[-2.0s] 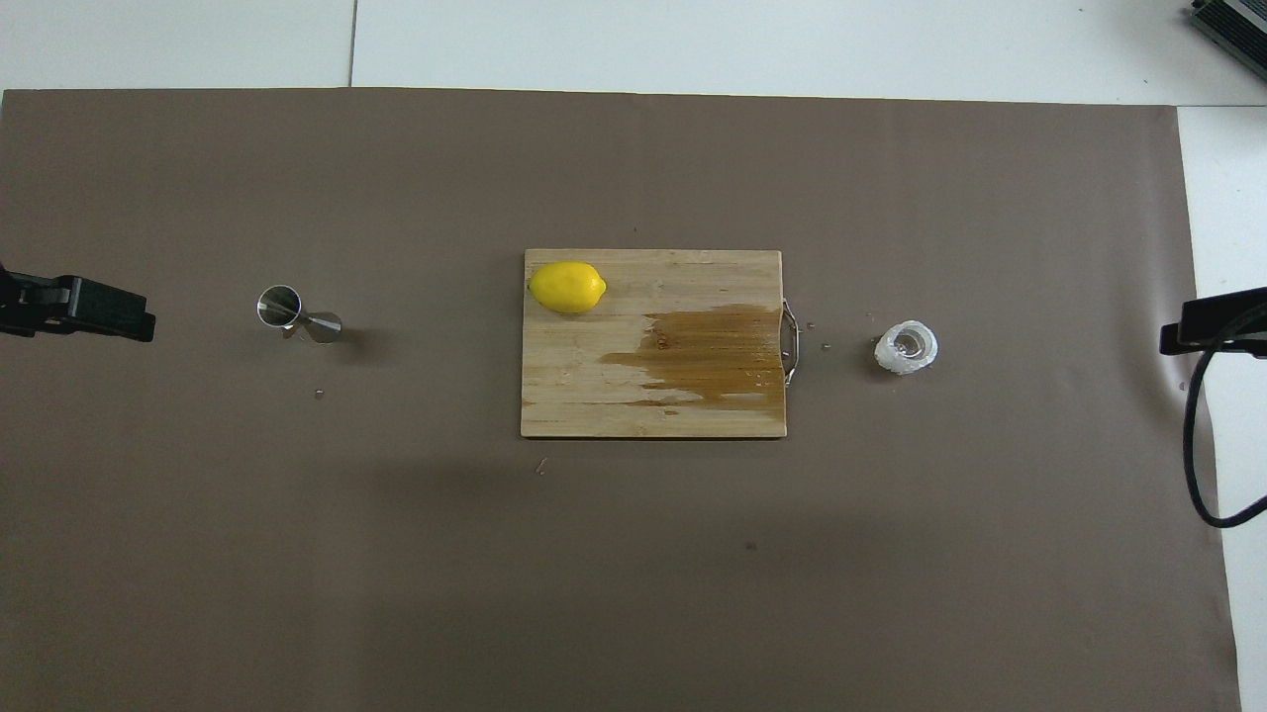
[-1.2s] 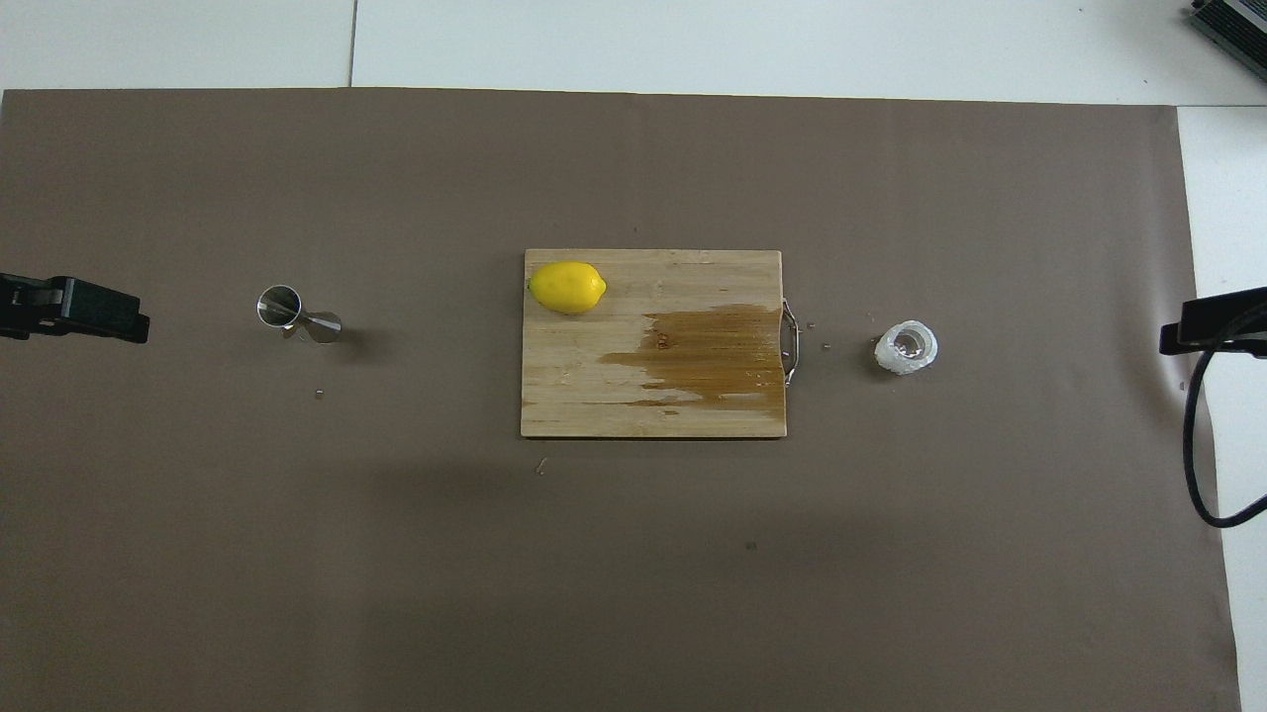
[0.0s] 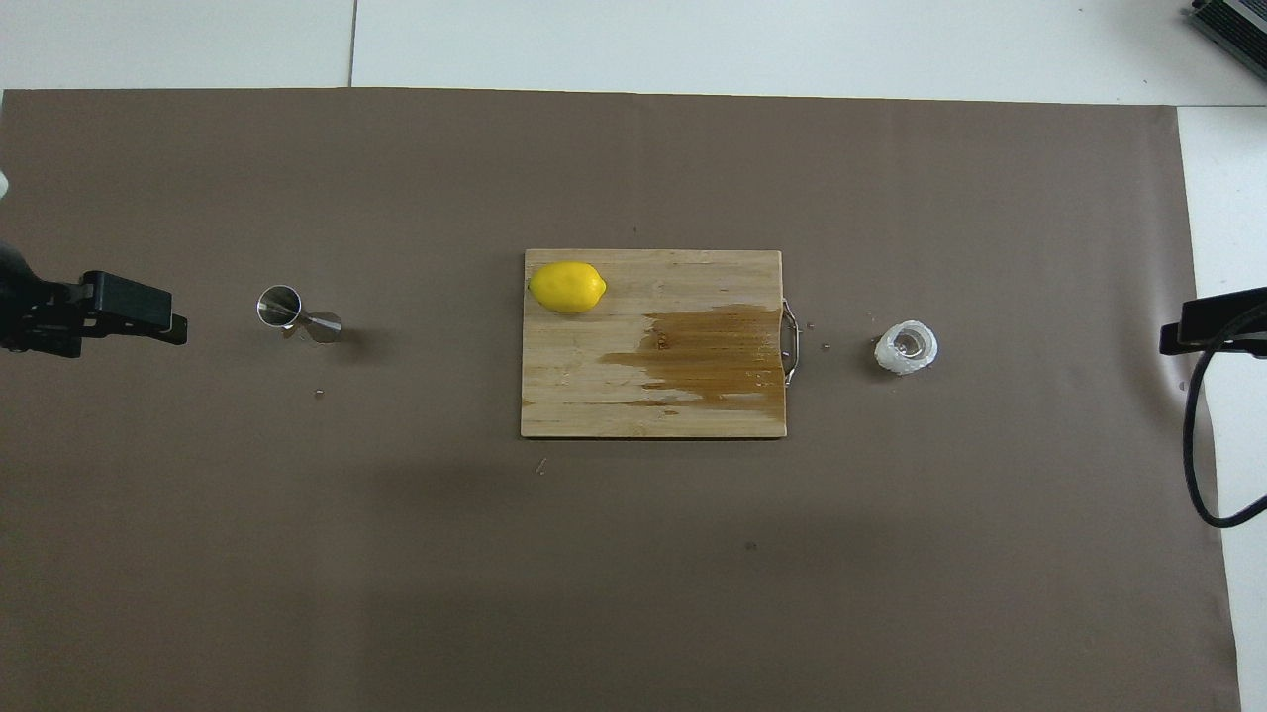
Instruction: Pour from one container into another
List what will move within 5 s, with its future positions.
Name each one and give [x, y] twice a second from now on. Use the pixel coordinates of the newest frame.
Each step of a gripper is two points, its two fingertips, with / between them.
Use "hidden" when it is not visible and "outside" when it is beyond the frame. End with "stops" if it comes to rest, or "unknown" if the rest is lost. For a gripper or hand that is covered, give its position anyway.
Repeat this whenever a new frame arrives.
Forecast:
robot's left gripper: [174, 330]/[73, 343] [196, 324]/[126, 365] [258, 311]/[212, 381] [279, 305]/[245, 381] [266, 268]/[244, 347] [270, 259]/[252, 335] [284, 272]/[265, 345] [292, 283]/[272, 355] [299, 294]/[276, 365] stops

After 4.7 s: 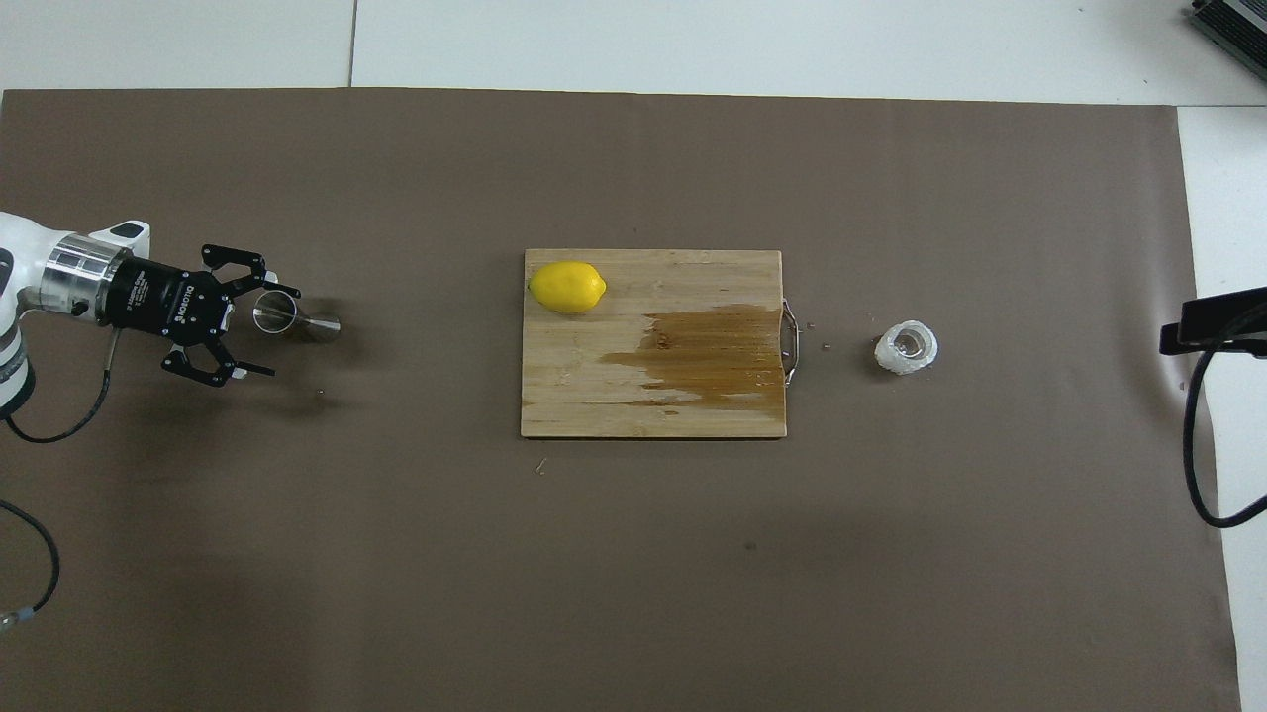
steel jigger: [295, 316] [296, 315] [297, 315] [297, 314] [296, 316] [295, 318] [292, 318] [290, 316] [294, 311] [298, 303] [312, 294]
robot's left gripper: [294, 296]/[271, 368] [295, 291]/[273, 363] [297, 286]/[277, 359] [300, 284]/[283, 352] [302, 286]/[286, 350] [305, 298]/[294, 339] [305, 302]/[297, 335] [306, 303]/[299, 331] [314, 297]/[306, 326] [321, 295]/[316, 318] [338, 283]/[333, 307]

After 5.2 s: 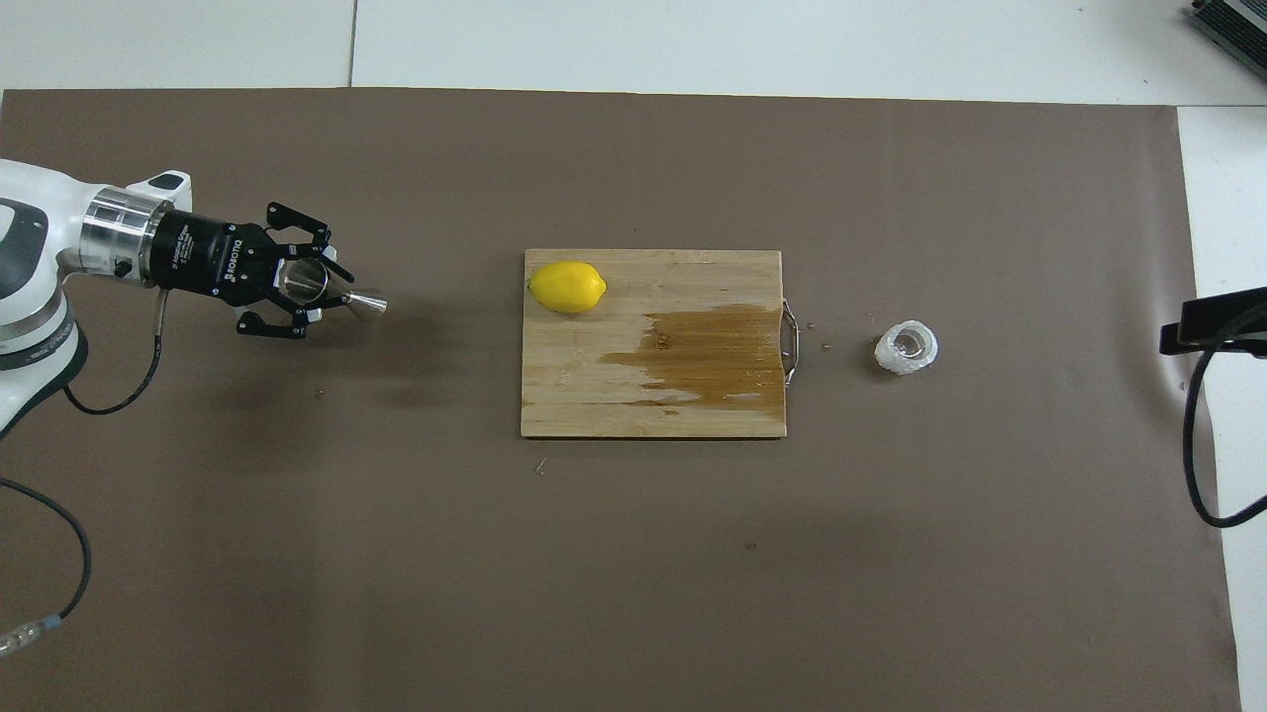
steel jigger: [327, 289] [399, 291] [528, 293] [633, 303] [693, 326] [715, 346] [721, 352] stops
robot's left gripper: [356, 278]/[350, 302] [436, 274]/[429, 300] [563, 266]/[561, 292] [686, 273]/[691, 300] [719, 293]/[731, 317] [739, 324]/[752, 348] [732, 323]/[747, 350] [723, 301]/[760, 366] [738, 279]/[775, 348] [712, 199]/[747, 286] [643, 148]/[669, 251]
robot's right gripper: outside/[1171, 340] outside/[1171, 340] outside/[1171, 340] outside/[1171, 340] outside/[1171, 340] outside/[1171, 340] outside/[1171, 340] outside/[1171, 340] outside/[1181, 341] outside/[1185, 361] [1224, 362]/[1149, 418]

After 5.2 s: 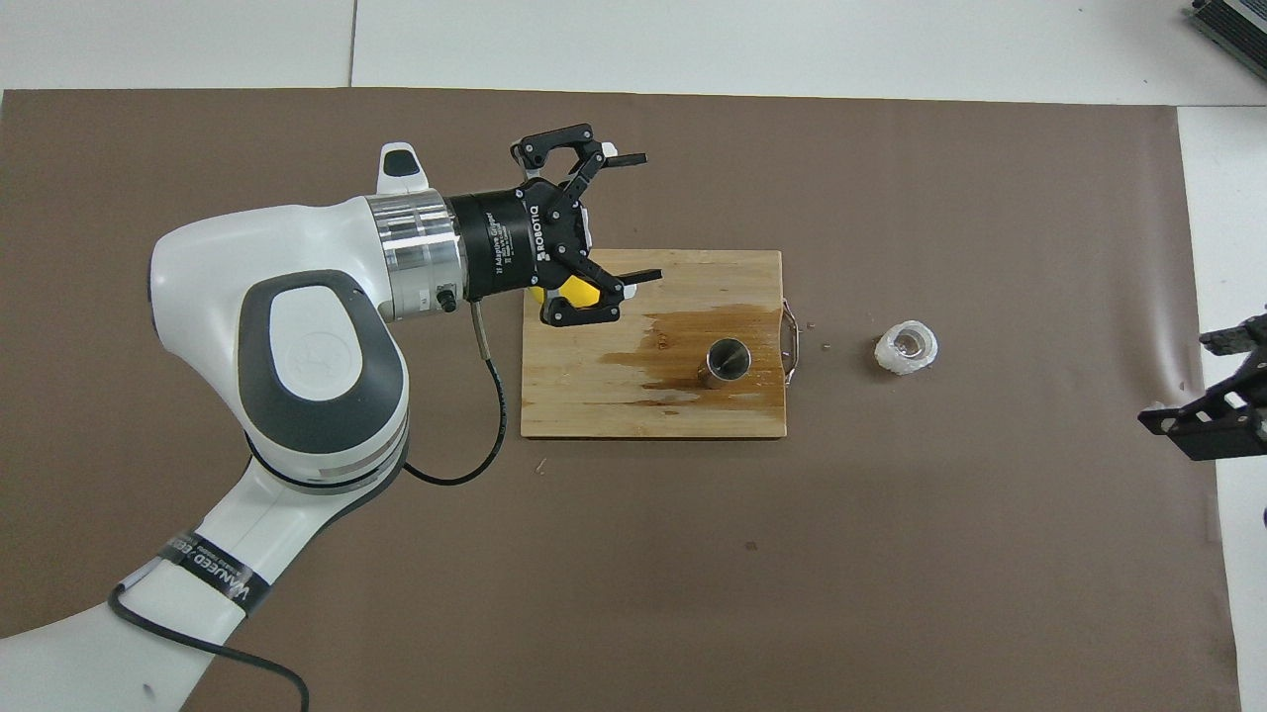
small clear glass: [905, 348] [905, 348] [905, 348] [905, 348] [905, 348] [905, 348] [898, 342] [886, 332] [821, 342] [783, 351] [770, 355]
robot's left gripper: [639, 156]/[655, 262] [642, 238]/[603, 331] [531, 310]/[463, 380] [344, 321]/[253, 352] [208, 336]/[101, 344] [175, 331]/[65, 340] [184, 328]/[79, 341] [182, 329]/[77, 342] [183, 329]/[77, 342] [167, 326]/[61, 341] [183, 324]/[78, 337]
robot's right gripper: [1209, 346]/[1151, 417] [1090, 316]/[1082, 397] [987, 306]/[990, 379] [914, 315]/[919, 382] [887, 310]/[893, 376] [891, 310]/[897, 376] [885, 327]/[888, 364] [877, 317]/[877, 355] [811, 333]/[807, 373] [795, 337]/[790, 379] [780, 341]/[775, 384]

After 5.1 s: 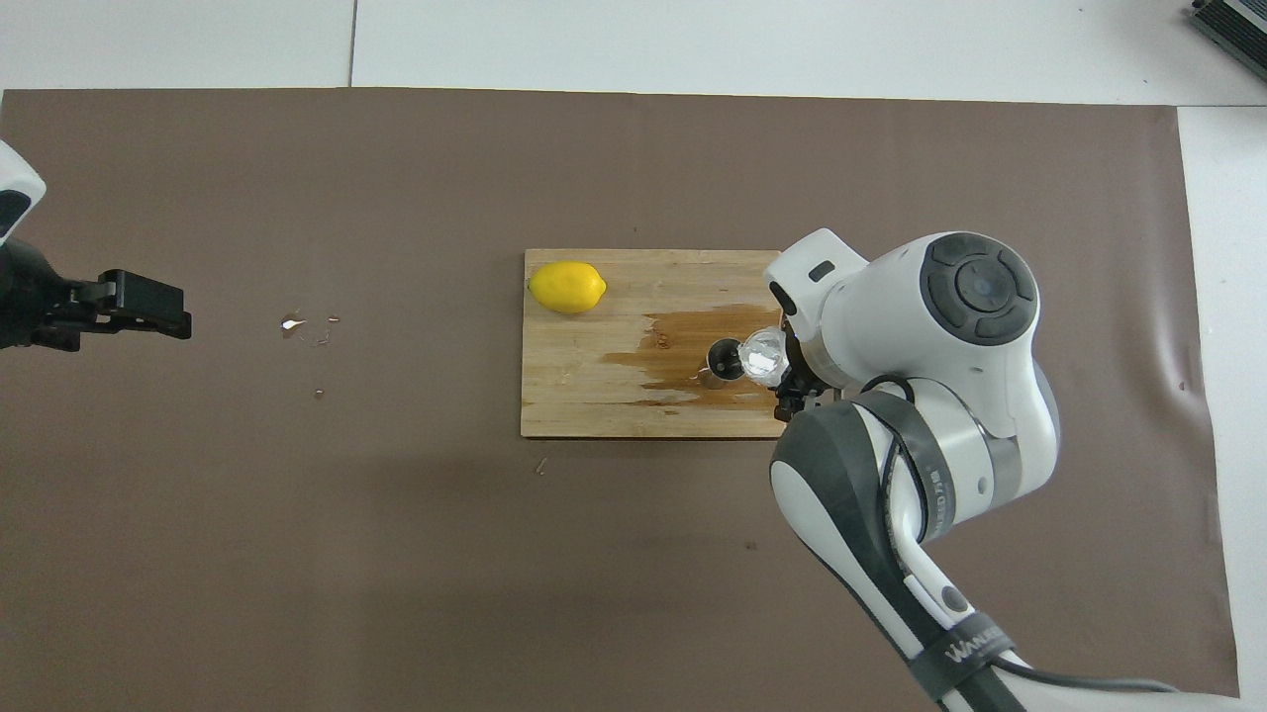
small clear glass: [768, 356] [766, 358] [766, 358] [766, 358] [771, 357] [791, 351] [834, 341] [890, 346] stops
robot's left gripper: [178, 324]/[72, 337] [156, 324]/[48, 338] [144, 339]/[31, 354] stops
robot's right gripper: [782, 340]/[778, 383] [783, 340]/[780, 384] [783, 341]/[780, 384] [783, 342]/[780, 385] [786, 340]/[783, 384] [794, 333]/[796, 376] [827, 317]/[833, 360] [873, 325]/[877, 364] [870, 328]/[873, 371] [891, 307]/[894, 378] [965, 342]/[944, 410]

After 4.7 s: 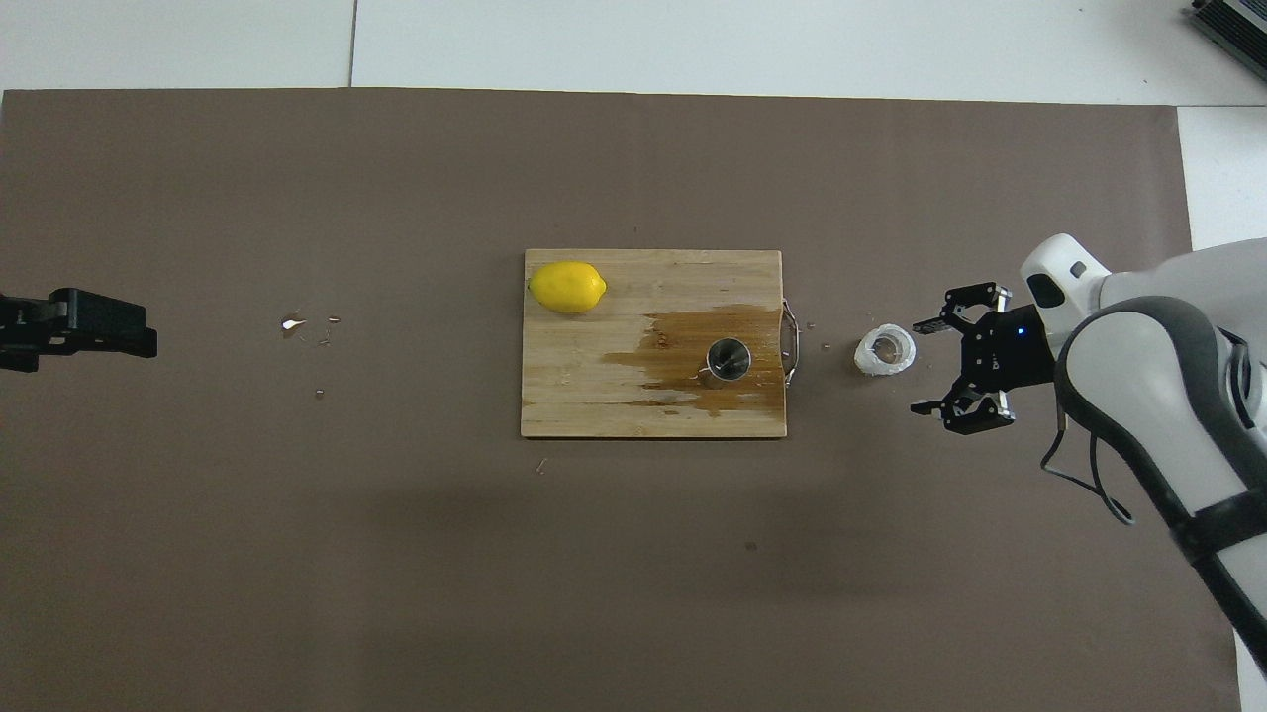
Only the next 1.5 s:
robot's right gripper: [918, 331]/[916, 404] [985, 351]/[945, 409] [1028, 383]/[952, 393] [1157, 374]/[1057, 371]

